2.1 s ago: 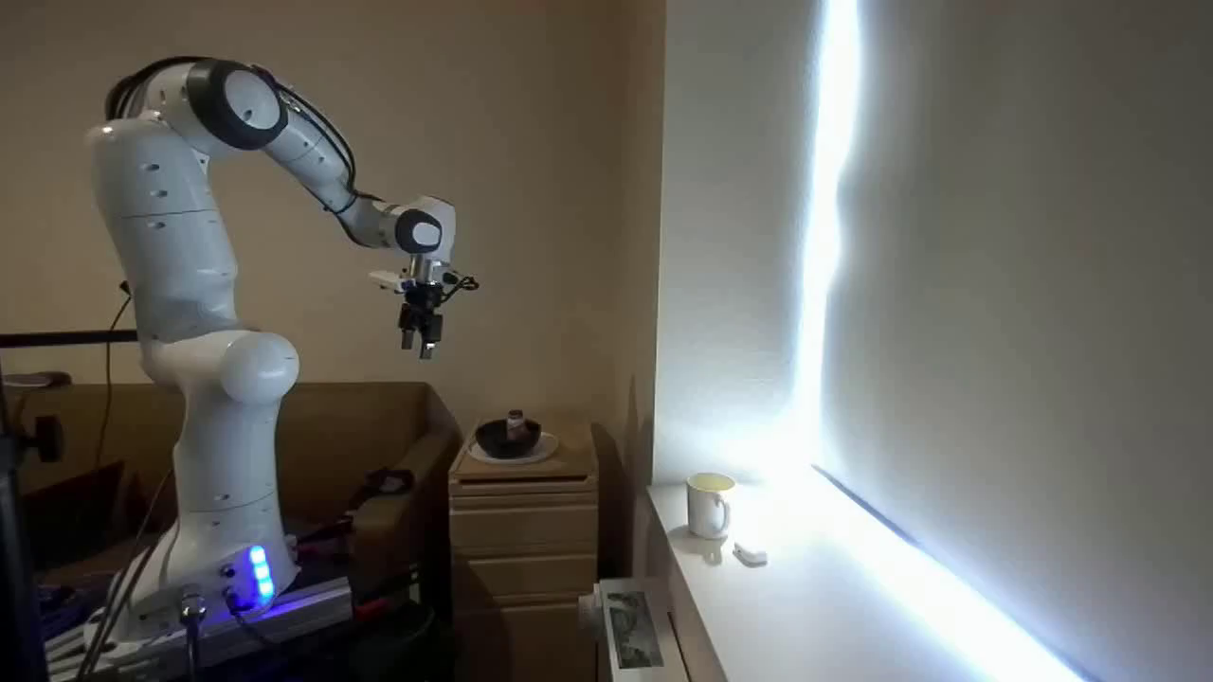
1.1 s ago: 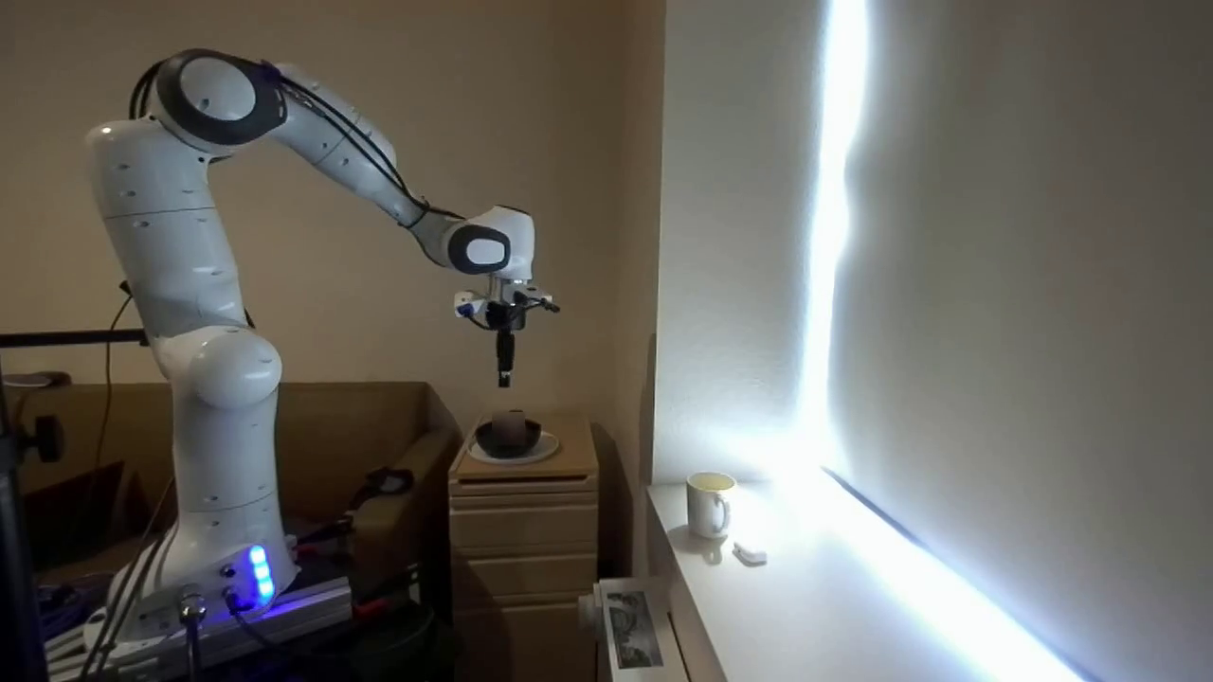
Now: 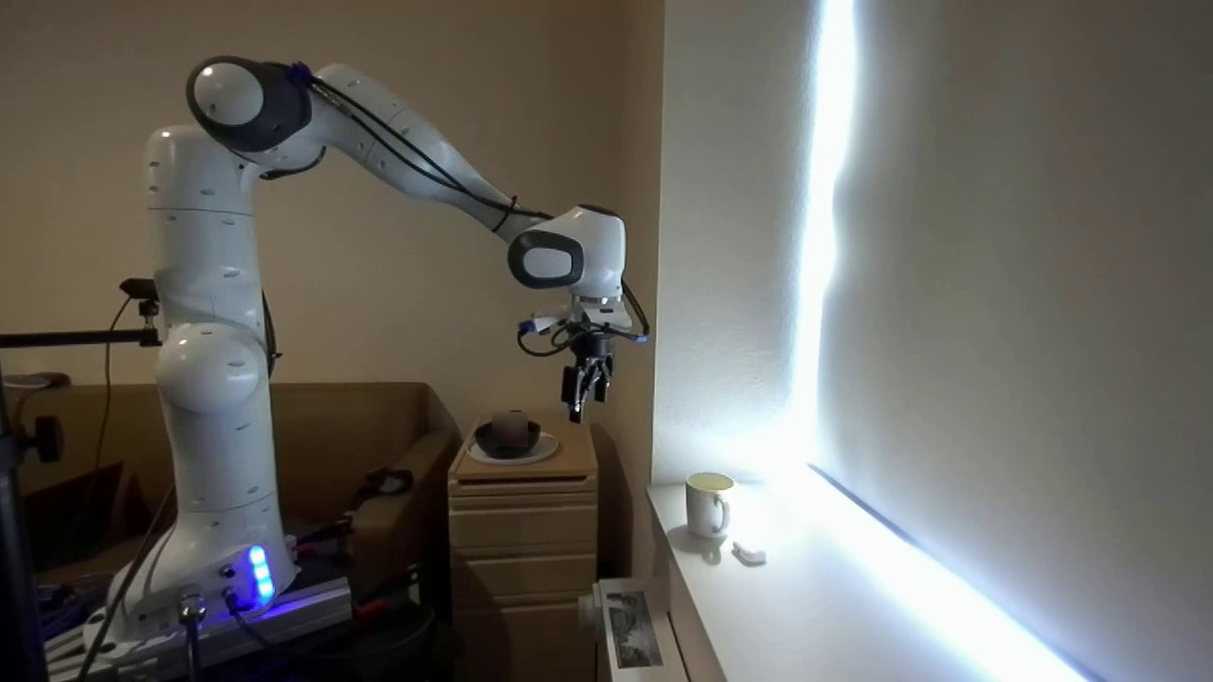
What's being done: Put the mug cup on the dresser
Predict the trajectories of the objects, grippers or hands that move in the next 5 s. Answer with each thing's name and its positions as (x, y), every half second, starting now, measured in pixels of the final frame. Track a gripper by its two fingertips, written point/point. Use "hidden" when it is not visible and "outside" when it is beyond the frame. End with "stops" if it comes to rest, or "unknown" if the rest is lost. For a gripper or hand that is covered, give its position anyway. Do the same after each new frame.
gripper: (578, 421)/(599, 402) (598, 435)/(625, 416) (651, 474)/(687, 454) (659, 482)/(697, 464) (671, 487)/(708, 469) (676, 489)/(713, 470) (666, 500)/(707, 486) (665, 503)/(705, 491) (681, 499)/(700, 492) (688, 499)/(691, 499) (689, 492)/(692, 491)

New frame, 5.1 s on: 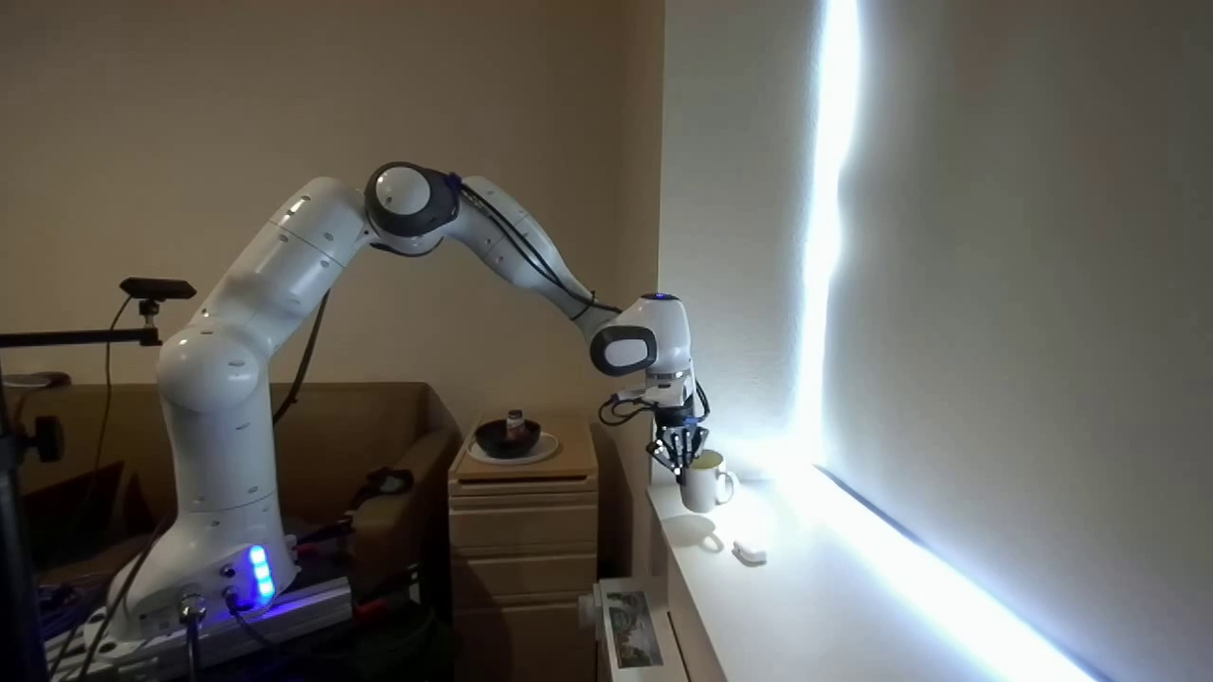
white mug with yellow interior: (703, 481) (627, 446) (596, 425) (572, 433) (557, 404) (558, 416) (559, 427) (562, 435) (565, 439) stops
gripper: (683, 482)/(685, 481) (612, 443)/(613, 443) (583, 423)/(584, 422) (558, 431)/(558, 431) (551, 400)/(551, 400) (550, 417)/(550, 416) (553, 429)/(554, 428) (555, 438)/(556, 437) stops

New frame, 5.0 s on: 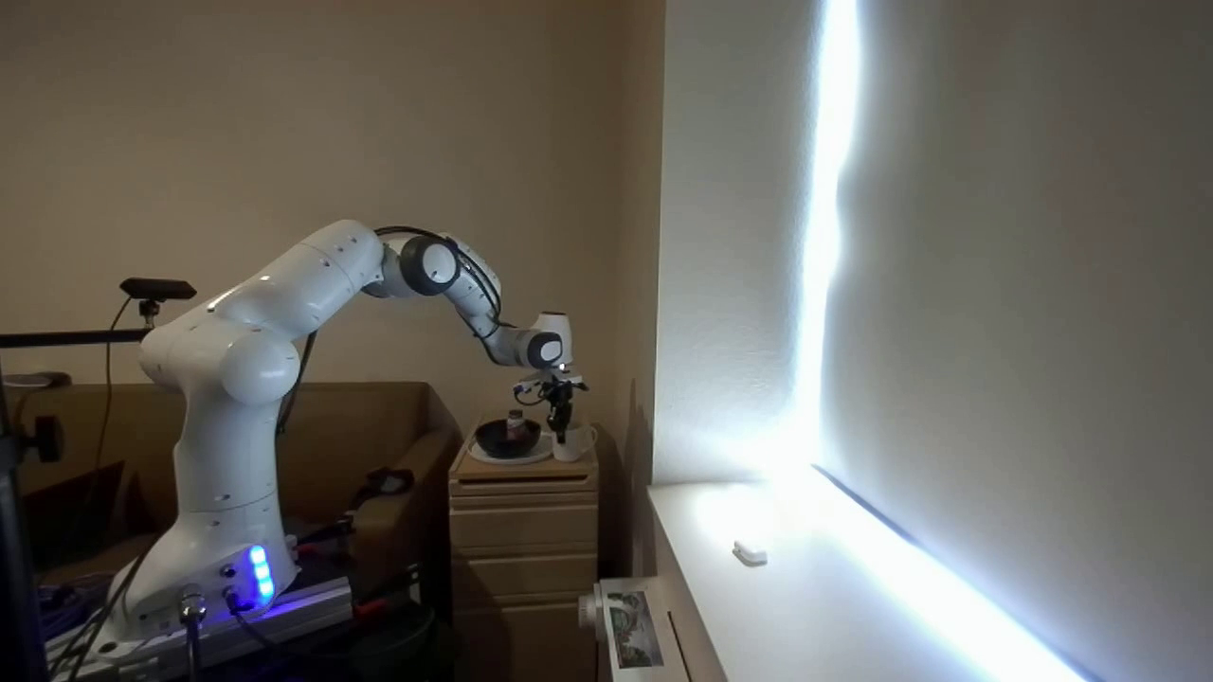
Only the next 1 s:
gripper: (563, 443)/(563, 442) (559, 444)/(565, 437) (560, 409)/(569, 395)

